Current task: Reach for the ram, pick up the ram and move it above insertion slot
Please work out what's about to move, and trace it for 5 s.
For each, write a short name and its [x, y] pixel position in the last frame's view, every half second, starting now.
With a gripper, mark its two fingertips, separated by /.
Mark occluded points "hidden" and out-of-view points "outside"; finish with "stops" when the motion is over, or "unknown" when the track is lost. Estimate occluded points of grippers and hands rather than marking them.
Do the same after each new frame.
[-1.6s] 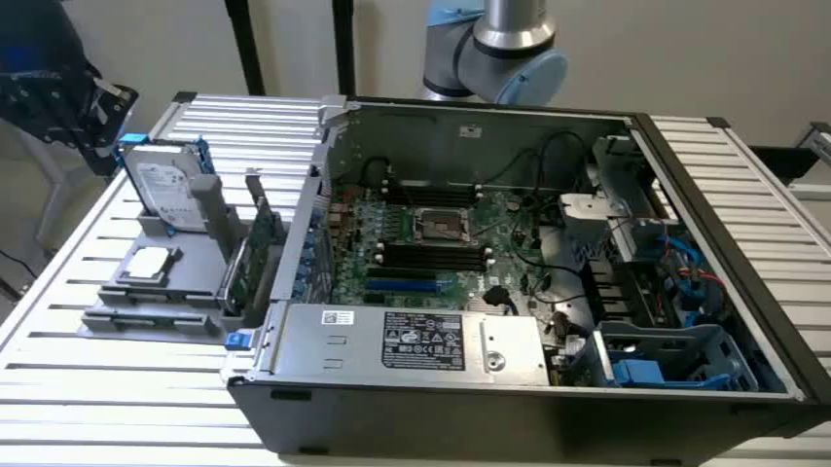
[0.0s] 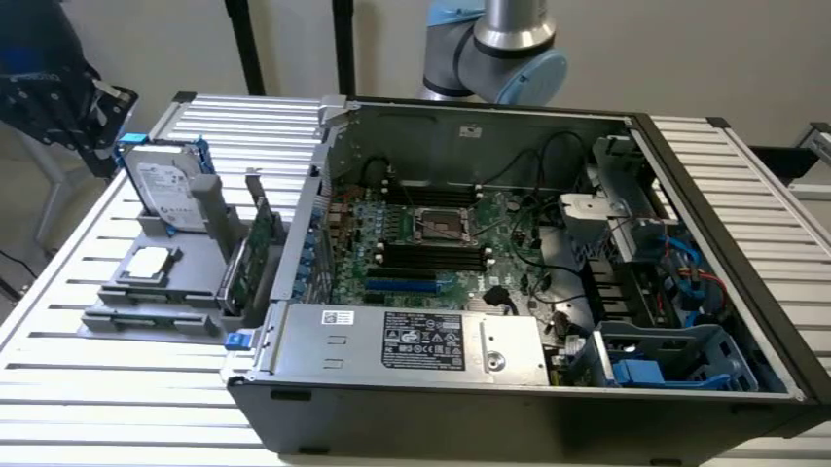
gripper: [108, 172]/[108, 172] [107, 180]/[107, 180] [107, 190]/[107, 190] [109, 201]/[109, 201] [111, 211]/[110, 211] stops

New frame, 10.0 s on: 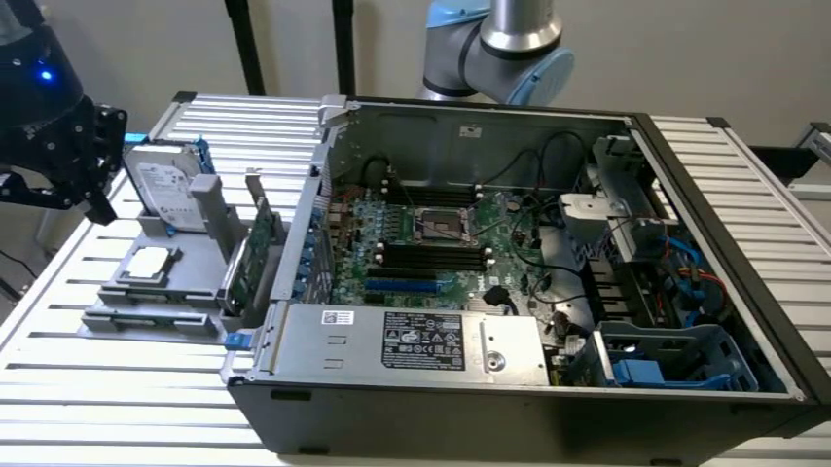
gripper: [105, 220]/[104, 220] [106, 222]/[105, 223] [106, 224]/[106, 224] [107, 224]/[106, 225] [113, 218]/[101, 233] [116, 226]/[103, 241] [119, 234]/[107, 250] [123, 241]/[111, 256] [127, 247]/[115, 263] [130, 254]/[119, 269] [133, 260]/[122, 276]

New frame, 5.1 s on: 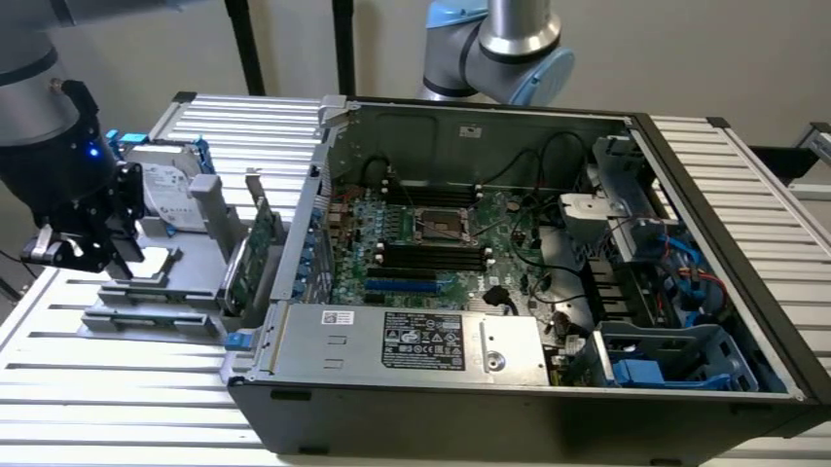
gripper: [134, 262]/[123, 277] [136, 268]/[126, 284] [139, 275]/[129, 291] [141, 282]/[131, 298] [143, 290]/[133, 306] [146, 296]/[136, 312] [149, 301]/[140, 317] [151, 304]/[142, 320] [152, 306]/[144, 322] [155, 309]/[147, 325] [157, 312]/[150, 327]

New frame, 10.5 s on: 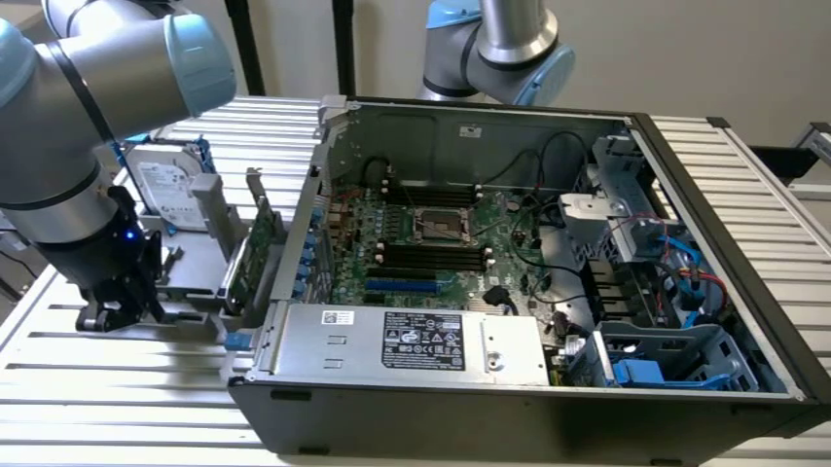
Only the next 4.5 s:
green RAM stick: [149, 319] [147, 315] [143, 310] [139, 304] [136, 291] [133, 278] [131, 265] [129, 252] [138, 240] [153, 227]
gripper: [153, 319]/[152, 322] [151, 316]/[150, 319] [148, 312]/[147, 315] [144, 305]/[142, 308] [137, 295]/[136, 298] [133, 283]/[132, 286] [133, 269]/[131, 272] [135, 255]/[133, 258] [141, 240]/[139, 243] [159, 229]/[158, 233]

